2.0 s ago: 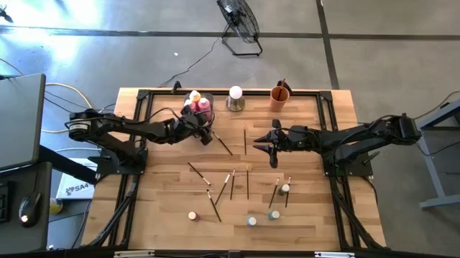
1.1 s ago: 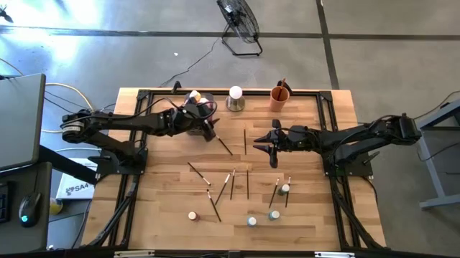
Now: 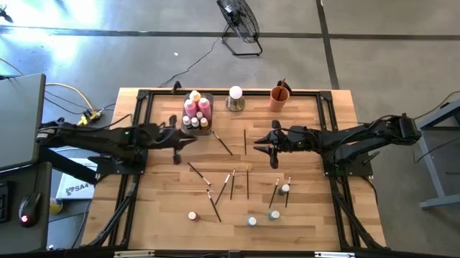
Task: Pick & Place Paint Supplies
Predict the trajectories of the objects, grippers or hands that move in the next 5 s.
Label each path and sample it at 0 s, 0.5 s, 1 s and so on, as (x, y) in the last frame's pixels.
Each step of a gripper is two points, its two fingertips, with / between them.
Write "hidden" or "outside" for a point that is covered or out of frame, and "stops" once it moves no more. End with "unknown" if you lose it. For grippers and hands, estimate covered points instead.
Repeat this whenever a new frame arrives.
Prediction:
robot's left gripper: (197, 140)/(197, 141) (177, 166)/(177, 166) (177, 175)/(177, 175) (180, 182)/(180, 182) (183, 189)/(183, 189) (184, 189)/(184, 189) (187, 185)/(180, 194) (185, 189)/(173, 200) (188, 190)/(177, 202) (196, 200)/(183, 210) (199, 211)/(184, 219)

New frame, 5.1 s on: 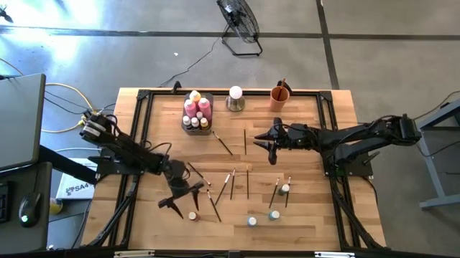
robot's left gripper: (197, 214)/(182, 221) (201, 215)/(187, 225) (203, 213)/(192, 225) (202, 214)/(190, 226) (201, 215)/(189, 226) (201, 215)/(190, 225) (201, 215)/(192, 223) stops

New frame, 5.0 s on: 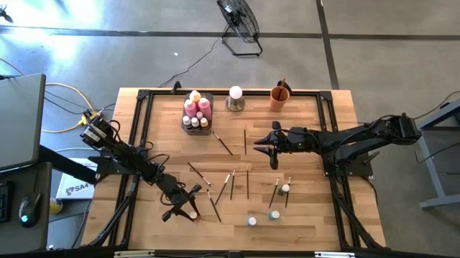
small red paint bottle with white cap: (195, 216) (195, 216) (195, 216) (197, 214) (199, 210) (197, 196) (188, 161) (185, 133) (186, 123) stops
robot's left gripper: (199, 218)/(194, 223) (199, 217)/(194, 223) (200, 217)/(194, 223) (202, 215)/(197, 220) (204, 212)/(200, 218) (202, 194)/(199, 200) (189, 148)/(190, 154) (186, 121)/(190, 126) (187, 117)/(191, 121) (187, 115)/(191, 118) (184, 112)/(188, 115)

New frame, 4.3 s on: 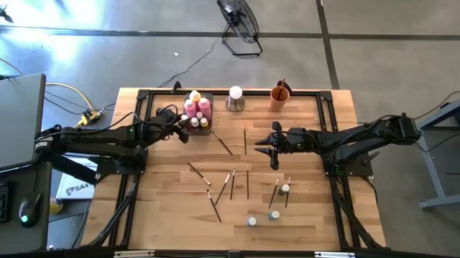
robot's left gripper: (187, 115)/(190, 119) (184, 112)/(188, 115) (187, 115)/(191, 118) (188, 117)/(193, 120) (189, 118)/(194, 122) (191, 116)/(195, 120) (197, 139)/(197, 145) (203, 153)/(200, 160) (200, 155)/(197, 163) (199, 149)/(198, 156) (191, 125)/(194, 132)
robot's right gripper: (255, 148)/(255, 144) (255, 148)/(255, 144) (255, 148)/(255, 144) (255, 148)/(255, 144) (255, 149)/(255, 144) (255, 149)/(255, 145) (255, 149)/(255, 145) (255, 150)/(256, 146) (260, 158)/(260, 154) (271, 167)/(272, 163) (268, 161)/(268, 156)

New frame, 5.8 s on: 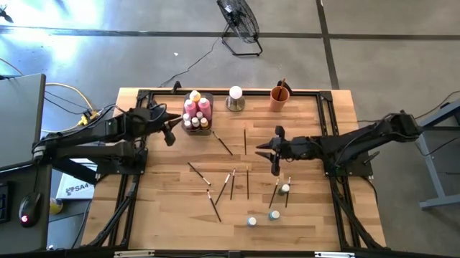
robot's left gripper: (181, 116)/(183, 118) (186, 105)/(188, 107) (187, 90)/(188, 93) (190, 109)/(190, 110) (190, 117)/(190, 117) (190, 119)/(190, 119) (191, 115)/(191, 115) (191, 115)/(191, 115) stops

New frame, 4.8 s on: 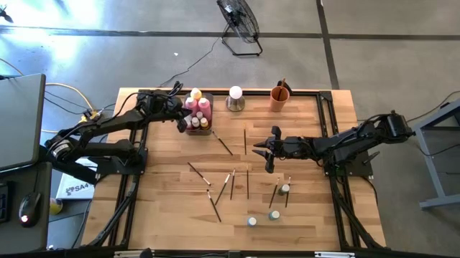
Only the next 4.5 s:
robot's left gripper: (192, 112)/(192, 112) (190, 110)/(190, 110) (191, 108)/(191, 108) (193, 108)/(193, 108) (197, 110)/(197, 110) (198, 108)/(198, 108) (194, 110)/(194, 110) (199, 119)/(199, 119) (198, 121)/(198, 121) (190, 118)/(190, 118)
robot's right gripper: (252, 150)/(253, 146) (252, 150)/(253, 146) (252, 150)/(253, 146) (252, 150)/(253, 146) (252, 150)/(253, 146) (252, 150)/(253, 146) (252, 150)/(253, 146) (252, 150)/(253, 146) (249, 146)/(250, 142) (232, 140)/(232, 139)

